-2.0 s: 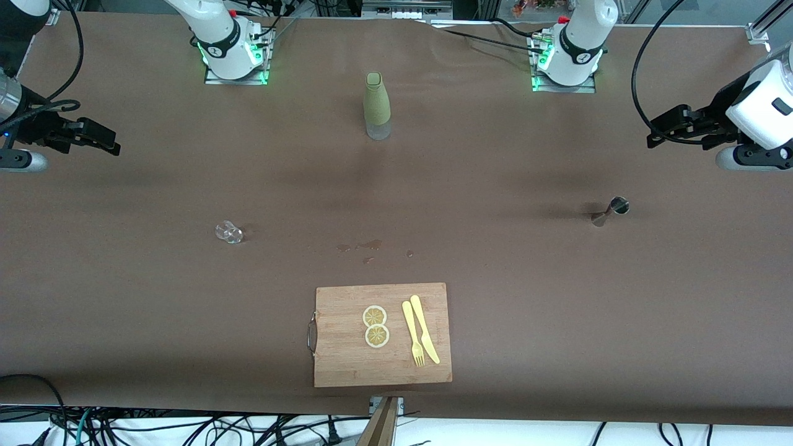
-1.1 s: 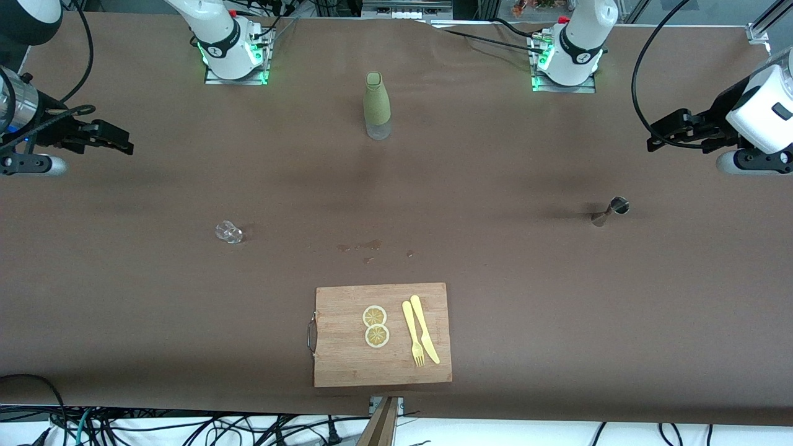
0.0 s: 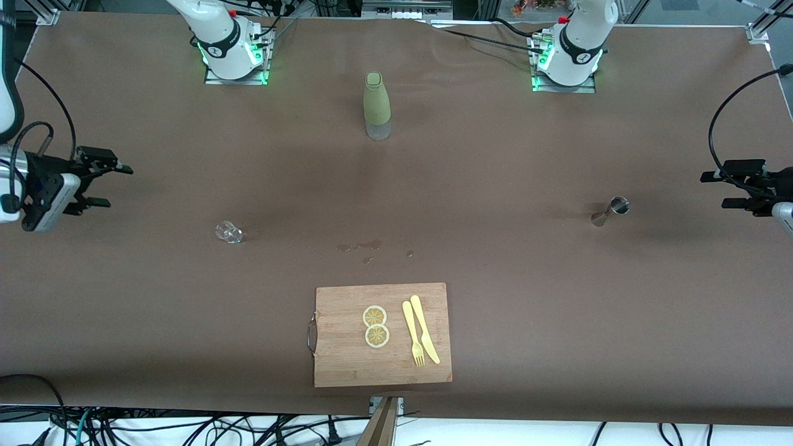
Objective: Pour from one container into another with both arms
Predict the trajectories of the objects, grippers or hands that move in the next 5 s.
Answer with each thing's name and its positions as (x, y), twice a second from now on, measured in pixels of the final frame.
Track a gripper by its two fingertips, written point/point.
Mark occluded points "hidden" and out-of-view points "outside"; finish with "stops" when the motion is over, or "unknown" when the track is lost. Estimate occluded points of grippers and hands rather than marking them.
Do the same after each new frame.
small clear glass: (229, 232) (229, 232) (229, 232) (229, 232) (229, 232) (229, 232) (234, 234) (249, 240) (268, 243) (287, 243) (323, 240)
metal jigger: (610, 212) (610, 212) (610, 212) (610, 212) (610, 212) (610, 212) (610, 212) (610, 212) (609, 212) (607, 212) (574, 217)
robot's left gripper: (702, 177)/(722, 201) (690, 174)/(690, 205) (660, 174)/(662, 208) (634, 191)/(643, 221) (608, 197)/(615, 227) (604, 198)/(610, 229) (601, 201)/(606, 227) (600, 206)/(603, 222) (600, 210)/(601, 217) (598, 211)/(599, 217) (575, 215)/(576, 222)
robot's right gripper: (108, 202)/(129, 172) (149, 233)/(155, 198) (193, 246)/(196, 213) (227, 246)/(229, 215) (241, 245)/(242, 214) (247, 242)/(247, 224) (250, 237)/(250, 233) (268, 242)/(268, 237) (290, 241)/(289, 236) (315, 241)/(314, 235) (349, 243)/(348, 237)

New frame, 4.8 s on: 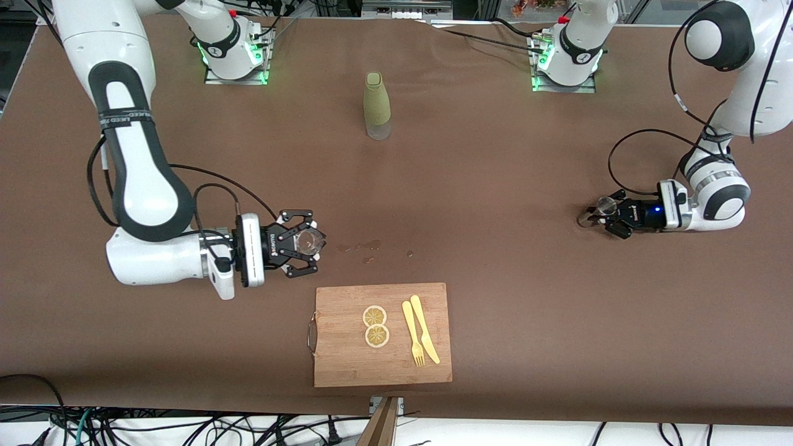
small clear glass: (309, 243) (346, 236) (379, 229) (395, 223) (411, 217) stops
metal jigger: (596, 213) (540, 223) (490, 230) (462, 230) (433, 230) (423, 230) (420, 231) (419, 232) (419, 232) (419, 232) (425, 235)
robot's left gripper: (588, 212)/(588, 218) (540, 223)/(540, 230) (474, 230)/(474, 237) (436, 229)/(436, 236) (423, 227)/(423, 235) (415, 226)/(414, 234) stops
robot's right gripper: (333, 242)/(332, 236) (372, 241)/(372, 236) (398, 234)/(398, 229) (425, 226)/(425, 220) (420, 224)/(421, 219) (421, 220)/(421, 215) (413, 223)/(414, 218) stops

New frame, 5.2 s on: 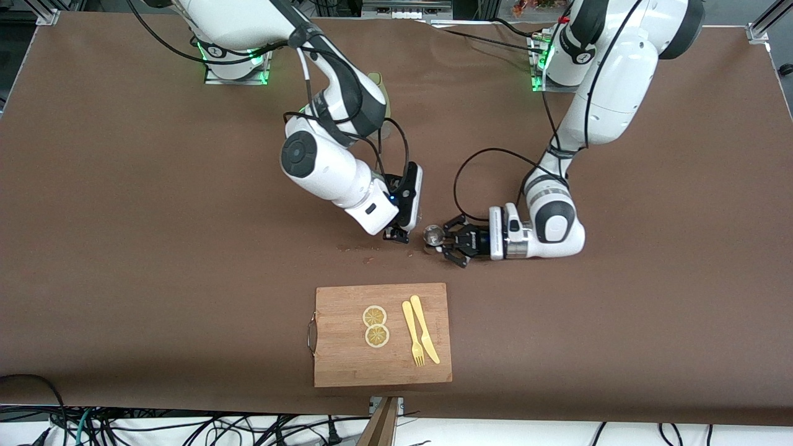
small clear glass: (409, 218) (372, 225) (288, 237) (230, 237) (246, 234) stops
metal jigger: (432, 239) (487, 249) (553, 238) (605, 216) stops
robot's left gripper: (425, 238)/(425, 245) (481, 248)/(481, 255) (544, 236)/(544, 244) (595, 215)/(596, 222) (597, 209)/(598, 216) (593, 209)/(594, 216) (597, 211)/(599, 228) (631, 214)/(631, 246) (663, 206)/(664, 237) (662, 182)/(677, 205) (672, 150)/(710, 171)
robot's right gripper: (414, 225)/(415, 220) (384, 233)/(384, 228) (307, 243)/(307, 237) (253, 241)/(253, 236) (269, 238)/(269, 234) (263, 241)/(263, 231) (250, 250)/(250, 220) (209, 243)/(206, 210) (145, 224)/(149, 189) (95, 187)/(119, 156) (50, 143)/(96, 131)

